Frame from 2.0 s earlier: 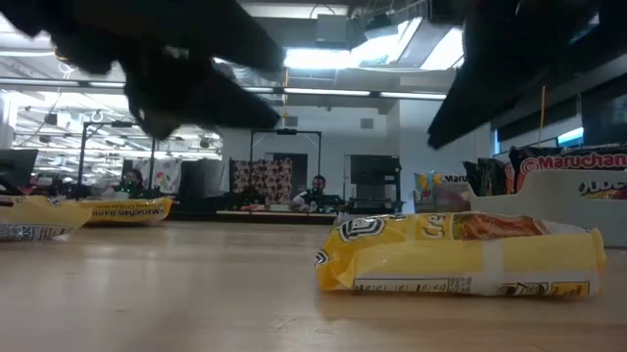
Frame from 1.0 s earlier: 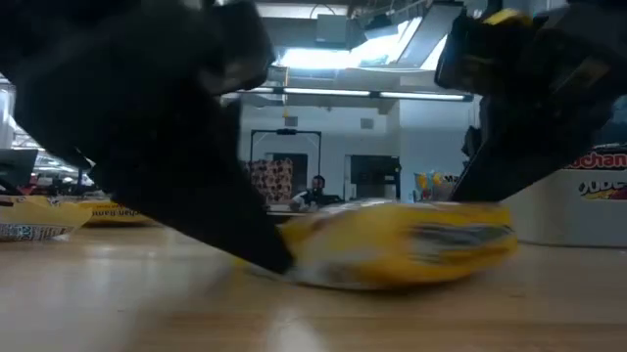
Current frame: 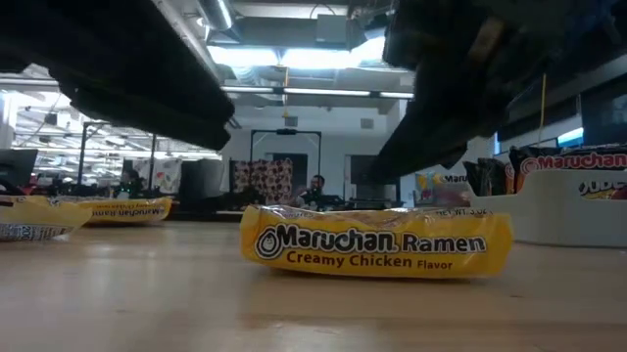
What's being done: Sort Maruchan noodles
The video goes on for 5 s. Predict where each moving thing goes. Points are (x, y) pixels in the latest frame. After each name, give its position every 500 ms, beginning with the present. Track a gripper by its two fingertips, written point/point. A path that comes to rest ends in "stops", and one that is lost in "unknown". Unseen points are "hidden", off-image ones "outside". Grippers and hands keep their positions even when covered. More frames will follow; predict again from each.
yellow Maruchan ramen packet: (376, 242) (370, 244) (364, 246) (362, 247) (366, 247) (369, 240) (370, 224) (369, 216) (368, 215) (362, 207) (376, 177)
robot's left gripper: (226, 143)/(226, 122) (229, 203)/(224, 187) (253, 212)/(263, 209) (228, 225)/(241, 236) (206, 170)/(215, 168) (255, 199)/(269, 199) (266, 253)/(280, 267) (256, 263)/(269, 281) (257, 261)/(270, 280) (259, 257)/(273, 275) (251, 215)/(252, 216)
robot's right gripper: (377, 171)/(377, 174) (390, 202)/(390, 204) (394, 203)/(394, 205) (419, 223)/(418, 225) (394, 123)/(394, 141) (420, 139)/(435, 208) (419, 173)/(441, 232) (374, 159)/(401, 228) (358, 189)/(390, 254) (330, 185)/(351, 230) (334, 174)/(342, 201)

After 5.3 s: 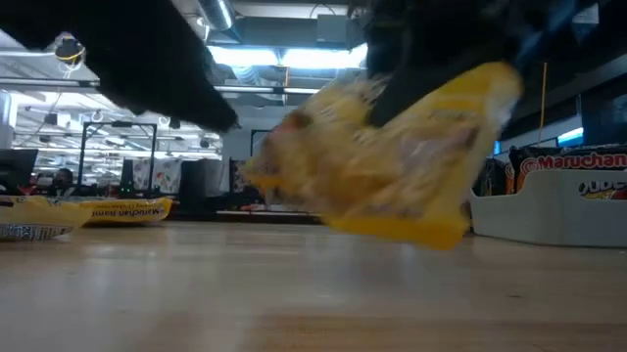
yellow Maruchan ramen packet: (387, 156) (534, 10) hidden hidden hidden hidden hidden hidden hidden hidden hidden
robot's left gripper: (231, 126)/(205, 83) (225, 69)/outside (234, 68)/outside (252, 77)/(234, 19) (259, 82)/(246, 28) (254, 80)/(238, 22) (254, 79)/(238, 21) (260, 75)/(246, 16) (273, 80)/(267, 26) (222, 58)/(198, 1) outside
robot's right gripper: (372, 133)/(374, 160) outside outside outside outside outside outside outside outside (438, 35)/(426, 71) (260, 70)/(276, 103)

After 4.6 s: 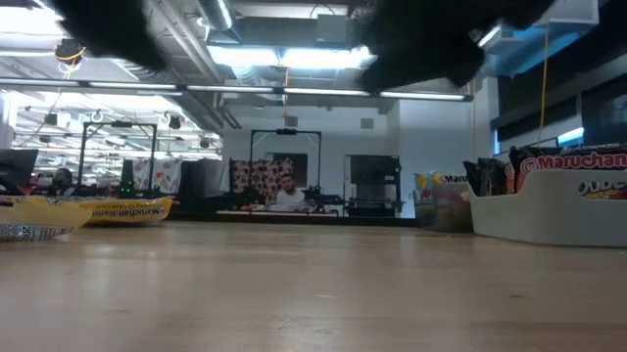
yellow Maruchan ramen packet: (29, 218) (29, 218) (29, 218) (59, 225) (93, 230) (115, 232) (116, 232) (120, 233) (131, 233) (143, 232) (147, 229)
robot's left gripper: (176, 64)/(150, 18) outside outside outside (70, 215)/(65, 192) (98, 118)/(62, 39) (31, 104)/outside (44, 192)/outside (53, 200)/outside (81, 202)/(37, 210) (102, 201)/(70, 210)
robot's right gripper: (385, 48)/(381, 83) (259, 72)/(275, 104) (258, 69)/(274, 101) (264, 81)/(279, 110) (263, 81)/(278, 110) (262, 79)/(278, 109) (201, 54)/(232, 116) (219, 117)/(246, 166) (203, 176)/(228, 234) (187, 173)/(217, 241) (179, 168)/(212, 240)

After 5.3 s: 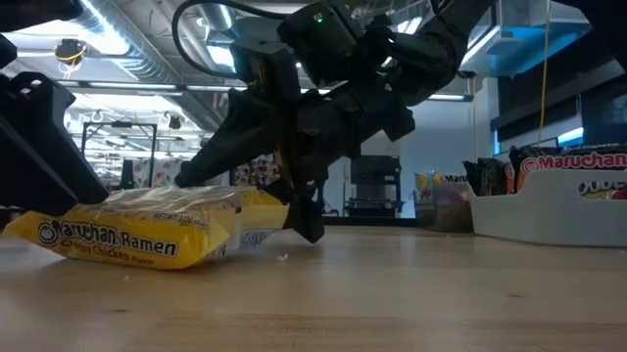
yellow Maruchan ramen packet: (149, 228) (240, 156) (330, 85) (421, 14) hidden hidden hidden hidden hidden hidden hidden
robot's left gripper: (104, 200)/(73, 209) (91, 176)/(42, 180) outside (15, 75)/outside (89, 86)/(26, 35) (105, 84)/(54, 37) (122, 88)/(84, 45) (131, 91)/(98, 51) (130, 92)/(97, 52) (152, 105)/(130, 74) (145, 103)/(156, 101)
robot's right gripper: (178, 177)/(206, 232) (182, 184)/(191, 203) (218, 129)/(224, 151) outside/(396, 3) outside outside outside outside outside outside (489, 7)/(474, 55)

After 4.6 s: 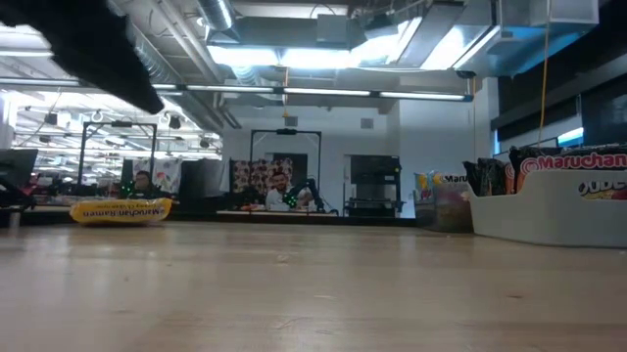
yellow Maruchan ramen packet: (122, 211) (122, 211) (122, 211) (113, 213) (110, 217) (111, 218) (104, 214) (69, 215) (62, 219) (63, 224) (65, 229)
robot's left gripper: (157, 110)/(141, 85) (135, 106)/(148, 108) (110, 160)/(121, 172) (88, 190)/(96, 203) (87, 197)/(99, 201) (156, 145)/(161, 140) (129, 182)/(134, 195) (41, 202)/(49, 211) (51, 156)/(46, 146) outside outside
robot's right gripper: outside (437, 33)/(435, 74) (343, 126)/(354, 161) (343, 129)/(353, 162) (342, 127)/(352, 161) (339, 121)/(350, 157) (330, 108)/(344, 149) (331, 112)/(346, 153) (329, 108)/(344, 150) (320, 98)/(338, 141) (314, 100)/(335, 141)

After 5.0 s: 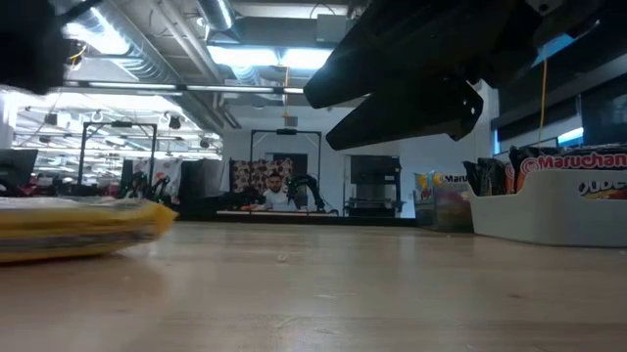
yellow Maruchan ramen packet: (65, 229) (76, 226) (80, 226) (84, 225) (98, 224) (103, 224) (120, 221) (123, 210) (120, 199) hidden hidden
robot's left gripper: outside (215, 205)/(222, 184) (79, 123)/(57, 97) (33, 199)/outside (36, 220)/outside (43, 217)/(7, 222) (67, 213)/(42, 216) (96, 204)/(77, 209) (55, 195)/(15, 188) outside outside
robot's right gripper: (314, 100)/(335, 141) (311, 103)/(332, 142) (241, 88)/(271, 141) (172, 94)/(201, 148) (162, 176)/(204, 223) (130, 177)/(170, 233) (113, 169)/(158, 230) (113, 165)/(142, 208) (115, 159)/(127, 178) (165, 39)/(179, 64) outside

